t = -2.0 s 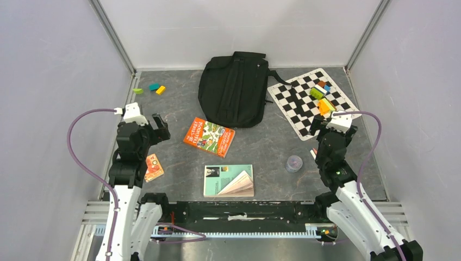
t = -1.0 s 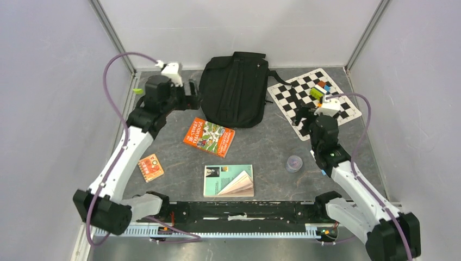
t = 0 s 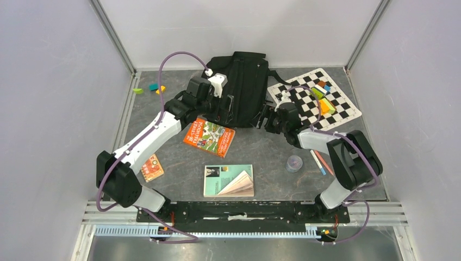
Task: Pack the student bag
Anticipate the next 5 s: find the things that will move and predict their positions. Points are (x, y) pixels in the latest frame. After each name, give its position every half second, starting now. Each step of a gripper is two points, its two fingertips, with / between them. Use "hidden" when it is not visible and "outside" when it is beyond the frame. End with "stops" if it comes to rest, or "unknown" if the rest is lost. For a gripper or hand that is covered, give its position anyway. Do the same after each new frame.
black backpack: (234, 89) (234, 89) (234, 89) (242, 82) (255, 85) (262, 91) (264, 94) (262, 106) (255, 114) (250, 118) (251, 118)
robot's left gripper: (215, 110)/(232, 117) (223, 116)/(240, 124) (222, 116)/(239, 125) (217, 107)/(234, 118) (219, 107)/(236, 120) (225, 112)/(241, 125) (228, 118)/(233, 121) (225, 120)/(225, 120) (219, 113)/(219, 113) stops
robot's right gripper: (251, 122)/(265, 125) (245, 114)/(256, 118) (250, 112)/(250, 112) (249, 80)/(249, 80) (255, 75)/(255, 75) (253, 81)/(253, 81) (245, 86)/(245, 86) (252, 88)/(272, 85) (270, 113)/(289, 107) (259, 146)/(268, 136) (256, 148)/(263, 140)

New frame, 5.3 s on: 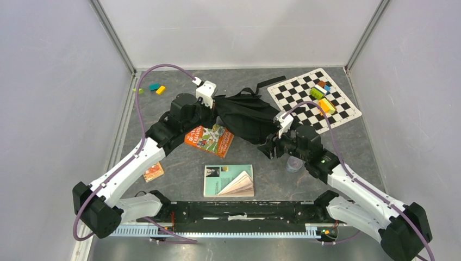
robot's left gripper: (219, 112)/(219, 112) (219, 113)/(219, 113) (218, 113)/(218, 113) (218, 113)/(218, 113) (218, 112)/(218, 112) (219, 111)/(219, 111) (218, 111)/(218, 111) (217, 111)/(217, 111) (217, 111)/(217, 111) (203, 107)/(222, 117) (222, 140)/(234, 147)
robot's right gripper: (257, 147)/(265, 139) (256, 145)/(260, 140) (258, 144)/(258, 144) (255, 147)/(255, 147) (241, 142)/(241, 142) (221, 133)/(221, 133) (217, 139)/(227, 127) (244, 145)/(258, 127) (244, 138)/(258, 124) (253, 123)/(253, 123) (249, 120)/(249, 120)

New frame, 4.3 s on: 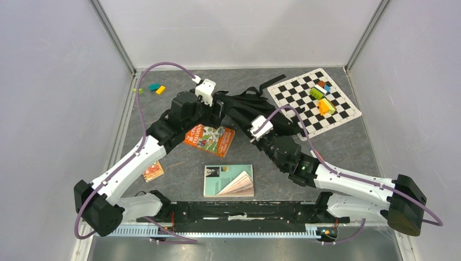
black backpack: (255, 116) (252, 116) (249, 116) (242, 118) (239, 118) (238, 117) (239, 116) (238, 110) (237, 101) (243, 118) (245, 119)
robot's left gripper: (209, 106)/(225, 114) (209, 126)/(224, 134) (230, 146)/(242, 150) (226, 128)/(238, 130) (226, 122)/(229, 122) (220, 122)/(220, 122) (208, 125)/(208, 125) (199, 126)/(199, 126) (208, 92)/(208, 92) (224, 103)/(224, 103) (230, 108)/(230, 108)
robot's right gripper: (251, 125)/(251, 125) (252, 122)/(252, 122) (246, 115)/(246, 115) (238, 113)/(238, 113) (234, 115)/(234, 115) (238, 114)/(238, 114) (243, 113)/(243, 113) (245, 113)/(245, 113) (246, 102)/(246, 102) (255, 117)/(256, 117) (258, 122)/(277, 111)

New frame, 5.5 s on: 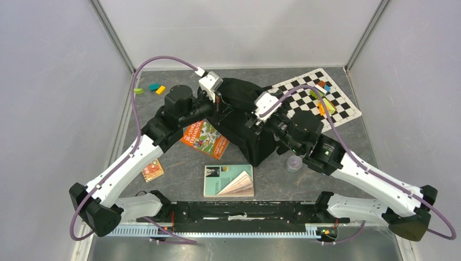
black backpack: (247, 118) (248, 116) (249, 114) (251, 114) (252, 114) (254, 115) (254, 115) (255, 117) (257, 119) stops
robot's left gripper: (234, 106)/(234, 106) (227, 101)/(227, 101) (207, 92)/(207, 92) (213, 96)/(213, 96) (218, 96)/(218, 96) (219, 97)/(219, 97) (218, 97)/(218, 97) (213, 99)/(213, 99) (211, 102)/(211, 102) (203, 100)/(217, 103) (227, 98)/(241, 116)
robot's right gripper: (247, 111)/(264, 92) (262, 94)/(262, 94) (278, 94)/(278, 94) (263, 106)/(284, 94) (247, 81)/(272, 59) (231, 92)/(247, 69) (245, 90)/(257, 74) (254, 82)/(255, 81) (263, 82)/(263, 82) (261, 86)/(261, 86) (258, 87)/(258, 87)

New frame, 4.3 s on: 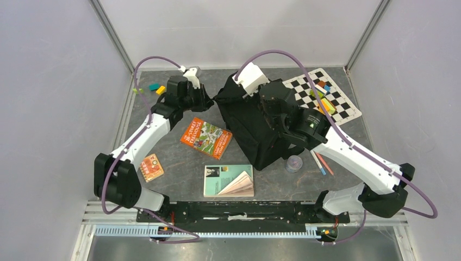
black backpack: (257, 120) (258, 120) (259, 120) (259, 119) (257, 118) (255, 118) (255, 119) (256, 114) (257, 107) (258, 102) (259, 119)
orange illustrated book: (206, 138) (206, 138) (206, 138) (206, 138) (206, 138) (206, 138) (206, 138) (205, 138) (204, 137) (202, 137) (193, 140)
robot's left gripper: (210, 102)/(213, 102) (221, 97)/(236, 114) (231, 100)/(237, 107) (224, 103)/(224, 103) (195, 119)/(207, 124) (181, 127)/(200, 129) (216, 127)/(227, 122) (223, 126)/(223, 126) (225, 63)/(225, 63) (229, 79)/(229, 79) (239, 106)/(239, 106)
robot's right gripper: (260, 86)/(260, 86) (260, 86)/(260, 86) (257, 88)/(257, 88) (263, 85)/(263, 85) (273, 82)/(273, 82) (272, 85)/(272, 85) (272, 86)/(272, 86) (277, 90)/(277, 90) (288, 68)/(288, 68) (305, 95)/(305, 95) (306, 113)/(308, 113)

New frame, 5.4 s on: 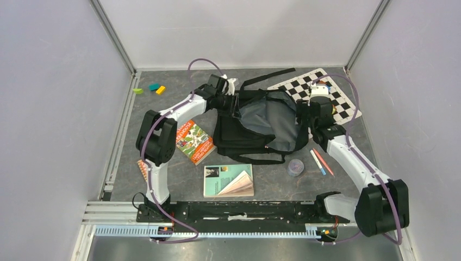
teal paperback book: (228, 180) (228, 180) (228, 180) (228, 180) (228, 180) (228, 180) (231, 178) (235, 175) (237, 173) (234, 172) (231, 170)
robot's left gripper: (235, 116)/(240, 117) (214, 104)/(231, 107) (200, 156)/(217, 154) (198, 172)/(214, 167) (202, 172)/(214, 168) (202, 172)/(214, 168) (202, 166)/(216, 162) (204, 167)/(217, 160) (212, 172)/(222, 163) (218, 165)/(218, 165) (214, 159)/(214, 159)
robot's right gripper: (300, 114)/(317, 115) (285, 117)/(304, 113) (256, 165)/(264, 149) (230, 186)/(231, 166) (231, 202)/(228, 181) (239, 197)/(240, 182) (240, 186)/(240, 186) (247, 178)/(247, 178) (247, 179)/(247, 179) (244, 183)/(245, 181) (232, 177)/(244, 156)

